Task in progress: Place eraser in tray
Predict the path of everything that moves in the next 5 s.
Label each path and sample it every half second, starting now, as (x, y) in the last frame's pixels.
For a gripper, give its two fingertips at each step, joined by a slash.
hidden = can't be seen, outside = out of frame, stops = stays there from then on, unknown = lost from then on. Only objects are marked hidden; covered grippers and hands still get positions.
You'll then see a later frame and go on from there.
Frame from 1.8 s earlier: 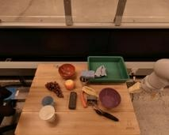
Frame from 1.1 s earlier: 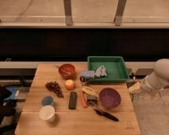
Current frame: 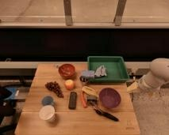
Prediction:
robot's right gripper: (129, 92)/(150, 97) (113, 88)/(132, 90) (92, 87)/(111, 85) (82, 88)/(100, 84) (80, 89)/(98, 84) (69, 91)/(87, 85) (66, 95)/(83, 89) (64, 97)/(80, 90) (65, 97)/(80, 92) (66, 99)/(79, 94) (71, 98)/(75, 96)

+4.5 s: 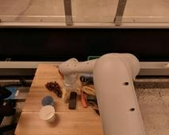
dark rectangular eraser: (73, 100) (73, 101) (73, 96) (76, 87) (81, 79) (86, 70) (88, 66) (95, 60) (107, 61) (111, 62) (114, 63)
robot's right gripper: (66, 99)/(79, 94) (71, 98)/(75, 96) (73, 93)/(74, 93) (75, 80)/(76, 79) (86, 65)/(87, 65) (88, 63)/(89, 63) (90, 62)/(91, 62) (96, 55)/(97, 55) (110, 57)/(111, 57) (114, 57)/(115, 57) (117, 58)/(118, 58)

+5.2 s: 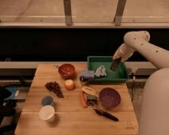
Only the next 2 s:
dark rectangular eraser: (116, 64) (117, 68) (118, 71) (115, 71) (113, 71)
robot's right gripper: (120, 59)/(121, 59) (121, 65)/(122, 65) (119, 67)/(125, 70) (112, 65)/(125, 71) (111, 64)/(125, 69)

